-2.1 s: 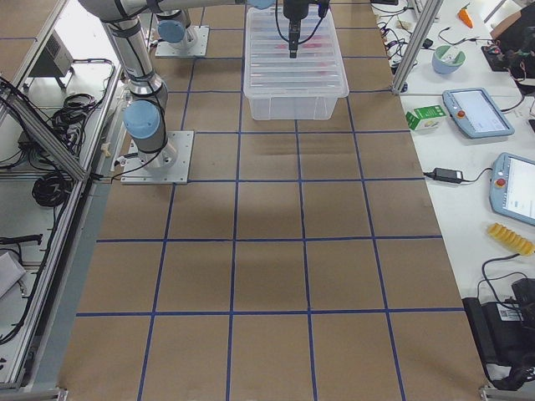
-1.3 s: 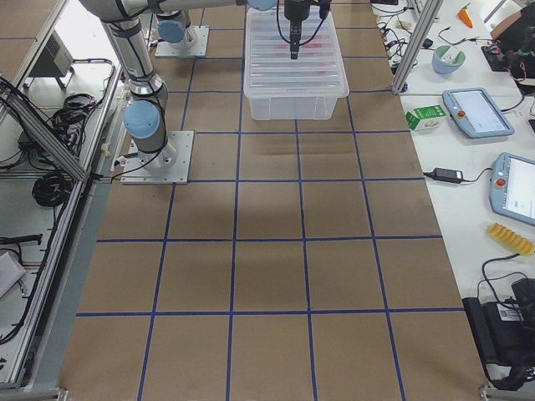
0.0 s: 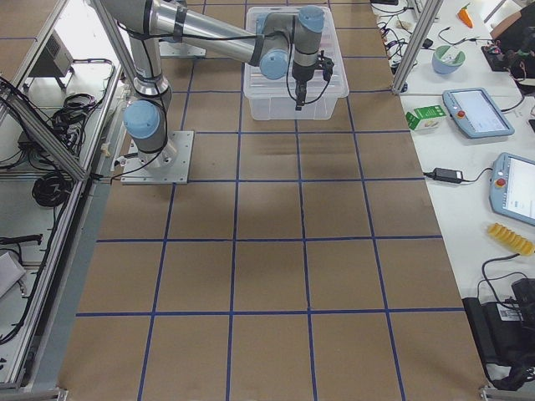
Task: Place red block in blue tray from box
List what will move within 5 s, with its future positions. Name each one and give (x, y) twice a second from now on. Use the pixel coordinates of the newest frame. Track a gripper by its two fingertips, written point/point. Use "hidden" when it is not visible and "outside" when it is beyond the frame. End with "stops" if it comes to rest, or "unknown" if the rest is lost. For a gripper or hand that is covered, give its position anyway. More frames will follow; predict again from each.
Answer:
clear plastic box lid: (295, 50) (296, 62) (296, 73) (297, 82) stops
right gripper: (298, 110)/(298, 107) (300, 125)/(300, 121) (301, 139)/(301, 136) (302, 148)/(302, 145) (305, 137)/(305, 133) (301, 105)/(301, 101) (297, 73)/(297, 70) (296, 60)/(296, 57) stops

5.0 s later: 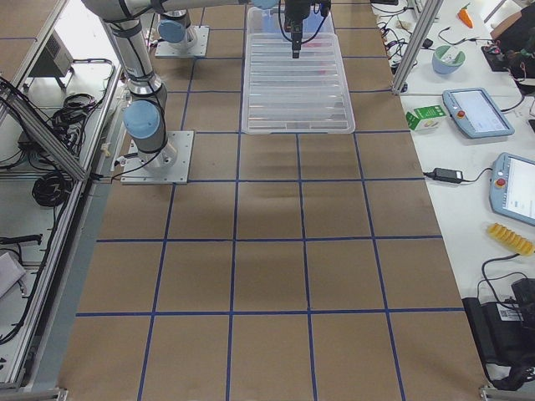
clear plastic box lid: (297, 82) (297, 82) (297, 82) (297, 82) (296, 80) (296, 79) (295, 68) (295, 59) (295, 53) (294, 48) (294, 48)
right gripper: (296, 58)/(296, 55) (297, 87)/(297, 84) (298, 116)/(298, 113) (298, 140)/(298, 137) (296, 146)/(296, 143) (295, 152)/(295, 149) (295, 142)/(295, 139) (298, 125)/(298, 122) (302, 109)/(302, 105) (306, 92)/(306, 89) (305, 76)/(305, 73)

